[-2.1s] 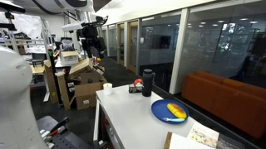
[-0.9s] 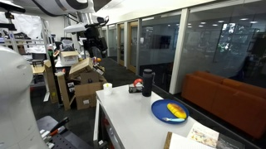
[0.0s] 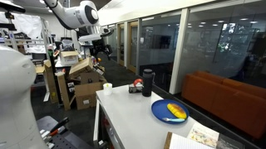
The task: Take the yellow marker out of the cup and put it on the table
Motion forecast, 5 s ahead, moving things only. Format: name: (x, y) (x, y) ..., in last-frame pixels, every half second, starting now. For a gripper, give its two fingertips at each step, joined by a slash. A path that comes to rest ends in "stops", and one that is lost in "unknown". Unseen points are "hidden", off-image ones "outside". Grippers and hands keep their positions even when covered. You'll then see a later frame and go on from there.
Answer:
gripper: (110, 60)/(99, 61) (109, 62)/(98, 64) (113, 67)/(102, 70) (114, 71)/(102, 74) (115, 75)/(104, 78) (115, 79)/(104, 81) (114, 82)/(103, 83) (112, 83)/(101, 85) (112, 84)/(101, 86) (113, 85)/(102, 87) (112, 88)/(103, 89)

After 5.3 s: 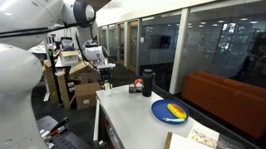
yellow marker: (108, 87) (108, 87) (108, 82) (110, 75) (117, 73) (125, 71) (126, 74) (127, 76) (124, 82) (119, 88) (120, 93)
gripper: (111, 89)/(105, 90) (110, 89)/(108, 89) (111, 83)/(109, 84) (113, 77)/(111, 78) (119, 75)/(118, 75) (126, 74)/(124, 74) (127, 71)/(125, 71) (124, 74)/(122, 74) (119, 86)/(117, 86) (115, 92)/(113, 91) (115, 97)/(114, 96)

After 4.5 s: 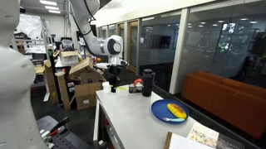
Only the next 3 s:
yellow marker: (119, 88) (120, 93) (126, 96) (127, 100) (128, 102) stops
gripper: (115, 92)/(113, 92) (116, 97)/(115, 97) (121, 101)/(120, 100) (123, 103)/(122, 103) (125, 103)/(122, 101) (127, 92)/(120, 90) (121, 75)/(111, 73)

